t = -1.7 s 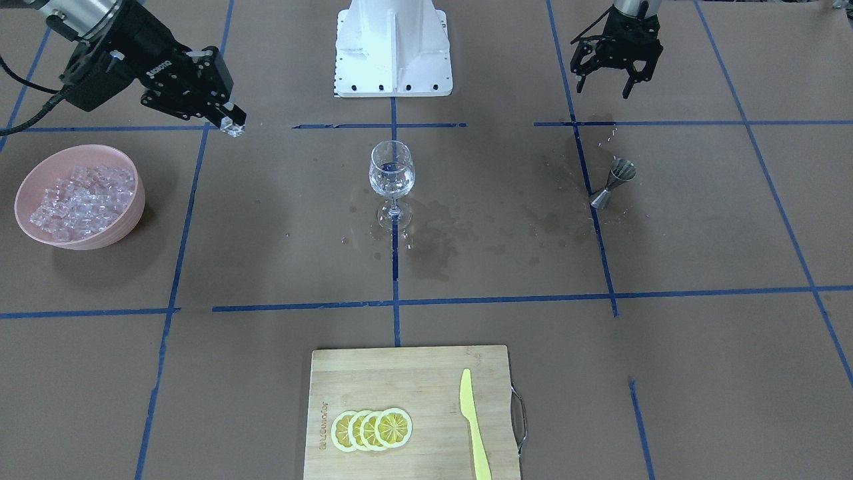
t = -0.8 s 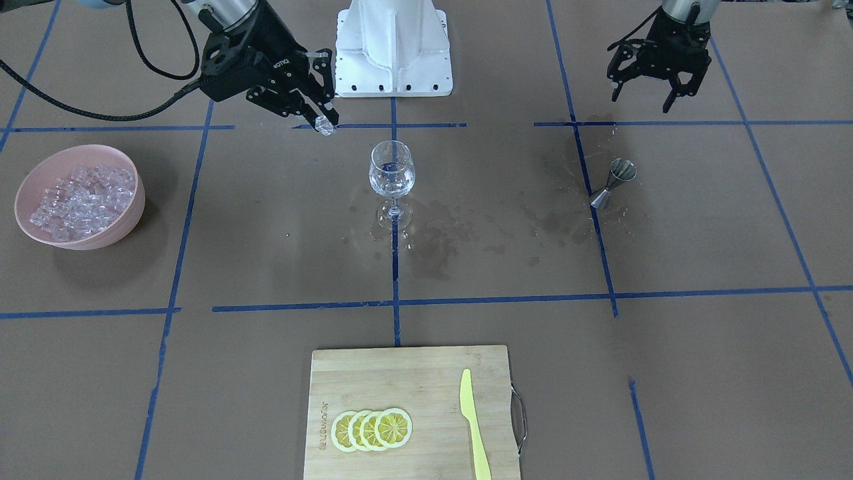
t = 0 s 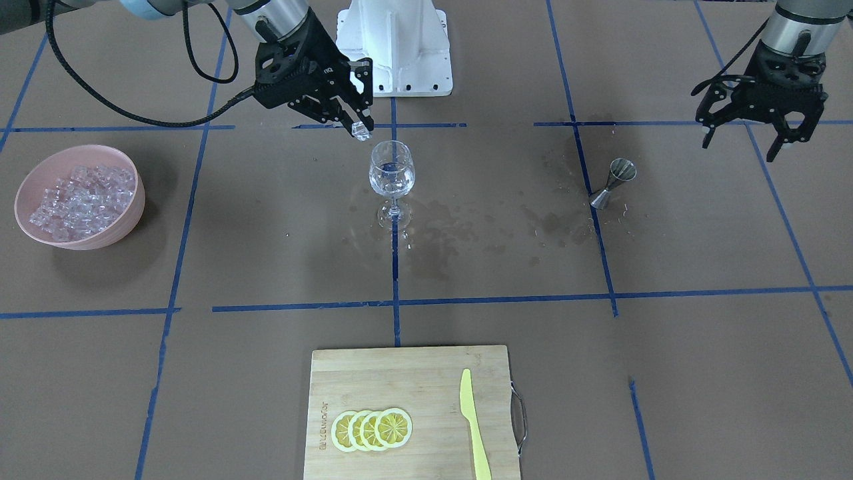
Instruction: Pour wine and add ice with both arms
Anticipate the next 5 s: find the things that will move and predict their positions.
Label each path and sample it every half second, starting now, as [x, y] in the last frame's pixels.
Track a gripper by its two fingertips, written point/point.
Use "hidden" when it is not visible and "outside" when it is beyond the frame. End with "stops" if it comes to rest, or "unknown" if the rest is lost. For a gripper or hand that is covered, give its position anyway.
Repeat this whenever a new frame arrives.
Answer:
clear ice cube: [360, 132] [379, 134] [384, 143] [387, 155] [389, 166] stops
robot's left gripper: [767, 158]/[707, 146] [818, 172]/[754, 160] [830, 177]/[766, 164] [833, 180]/[768, 168] [833, 181]/[769, 169] [837, 182]/[772, 170] outside/[805, 176] outside/[844, 177] outside outside outside
robot's right gripper: [374, 129]/[360, 134] [394, 134]/[380, 139] [399, 136]/[385, 140] [403, 141]/[390, 146] [410, 140]/[383, 150] [416, 133]/[374, 148] [393, 127]/[338, 143] [295, 170]/[237, 180] [172, 211]/[106, 220] [40, 220]/outside outside

